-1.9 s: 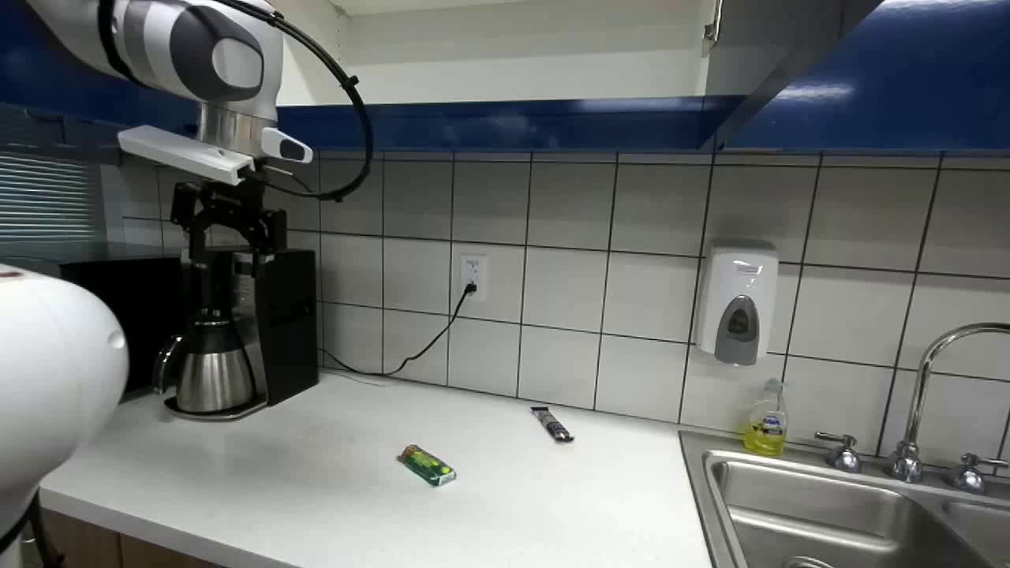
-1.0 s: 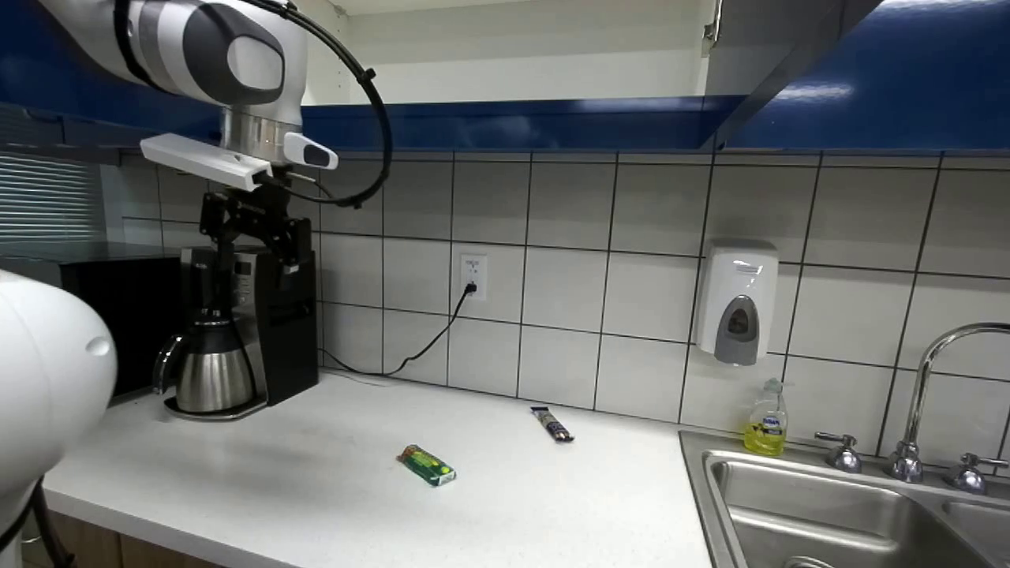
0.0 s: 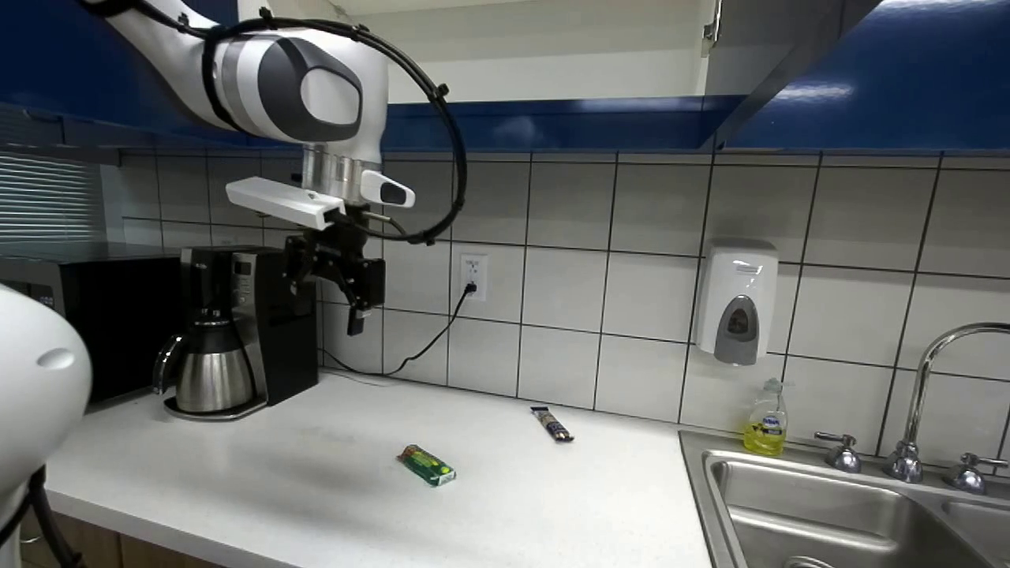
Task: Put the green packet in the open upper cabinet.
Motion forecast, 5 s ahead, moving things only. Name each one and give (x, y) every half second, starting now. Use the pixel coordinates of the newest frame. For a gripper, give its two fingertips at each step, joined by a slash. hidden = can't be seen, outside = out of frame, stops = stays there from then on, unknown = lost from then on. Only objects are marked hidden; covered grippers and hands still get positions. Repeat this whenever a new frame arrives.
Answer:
gripper: (356, 332)/(305, 315) (383, 367)/(332, 352) (408, 400)/(360, 386) (418, 419)/(375, 402) (427, 438)/(386, 420) (435, 454)/(395, 434) (437, 458)/(397, 439) (436, 460)/(393, 444) (451, 457)/(403, 450) (447, 448)/(397, 447) (442, 451)/(393, 453)

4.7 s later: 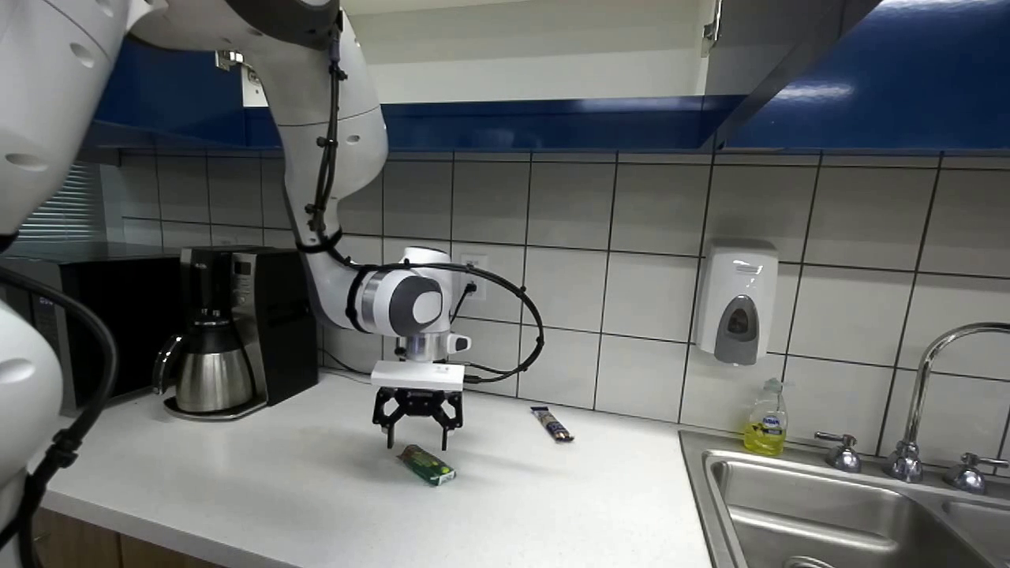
green packet: (426, 465) (426, 465) (426, 465) (426, 465) (426, 465) (426, 465) (426, 465) (427, 465) (427, 465) (425, 455) (421, 441)
gripper: (443, 447)/(393, 447) (444, 453)/(396, 456) (453, 453)/(406, 462) (451, 456)/(406, 467) (450, 460)/(405, 473) (447, 464)/(402, 477) (446, 466)/(402, 479) (441, 472)/(411, 481) (438, 472)/(419, 478) (438, 464)/(419, 470) (438, 443)/(418, 449)

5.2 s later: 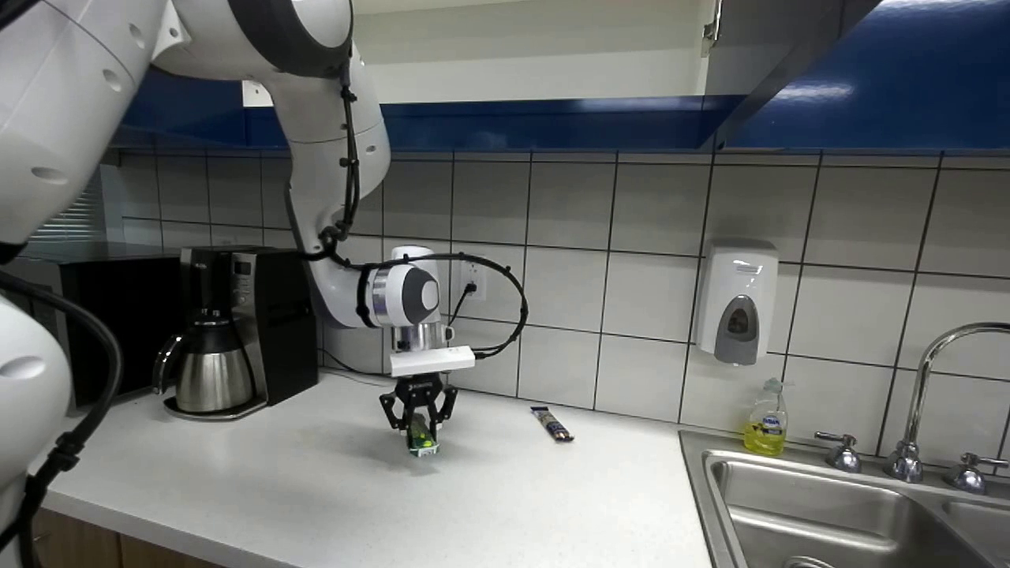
green packet: (420, 435) (393, 434) (367, 433) (339, 408) (316, 363) (309, 295) (304, 241) (300, 187) (306, 138) (319, 106) (334, 83)
gripper: (432, 443)/(412, 448) (404, 445)/(383, 445) (380, 443)/(359, 440) (353, 422)/(332, 418) (332, 373)/(310, 370) (320, 306)/(298, 304) (314, 252)/(292, 251) (306, 201)/(285, 199) (318, 151)/(297, 151) (325, 113)/(305, 114) (341, 91)/(321, 92)

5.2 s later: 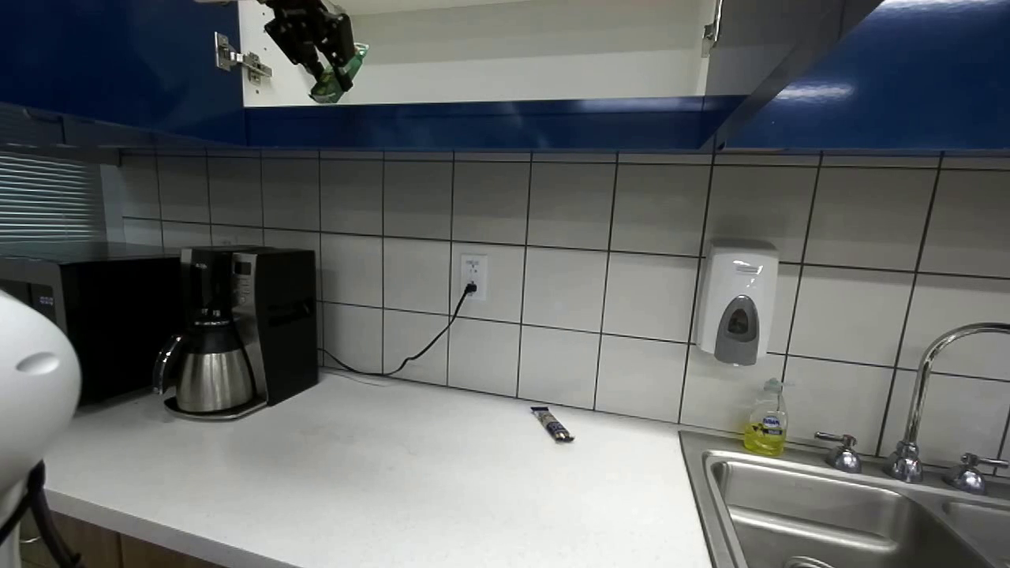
green packet: (339, 74) (359, 76) (372, 76) (386, 80) (389, 87) (391, 95) stops
gripper: (350, 88)/(330, 89) (368, 89)/(350, 89) (382, 89)/(364, 89) (393, 93)/(377, 93) (403, 93)/(387, 93) (421, 93)/(389, 93) (420, 89)/(384, 89) (407, 83)/(370, 84) (389, 83)/(350, 85) (373, 139)/(334, 136) (363, 229)/(324, 220)

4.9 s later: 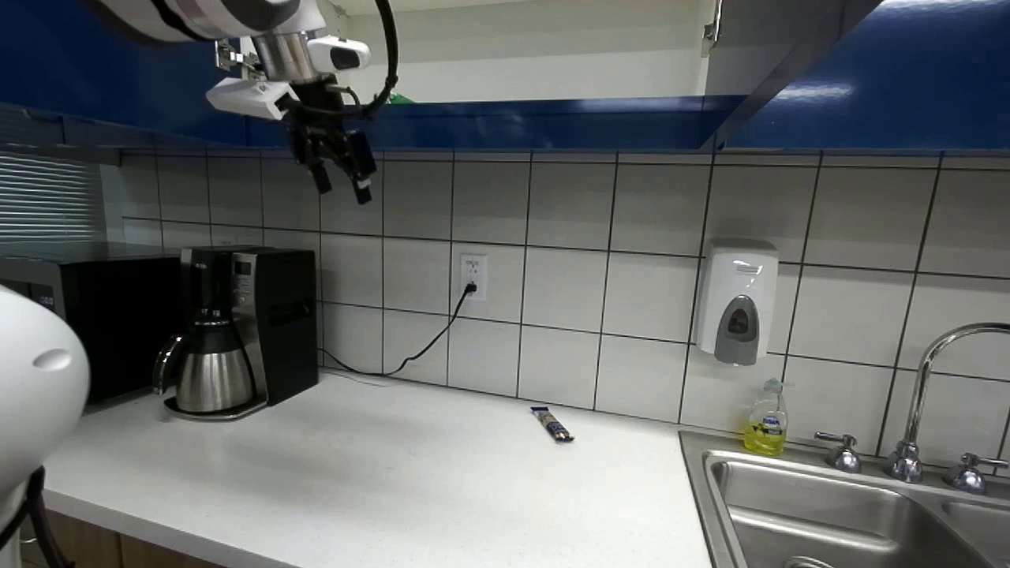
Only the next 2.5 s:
gripper: (366, 205)/(327, 197) (359, 294)/(317, 281) (343, 378)/(296, 363) (333, 405)/(284, 390) stops

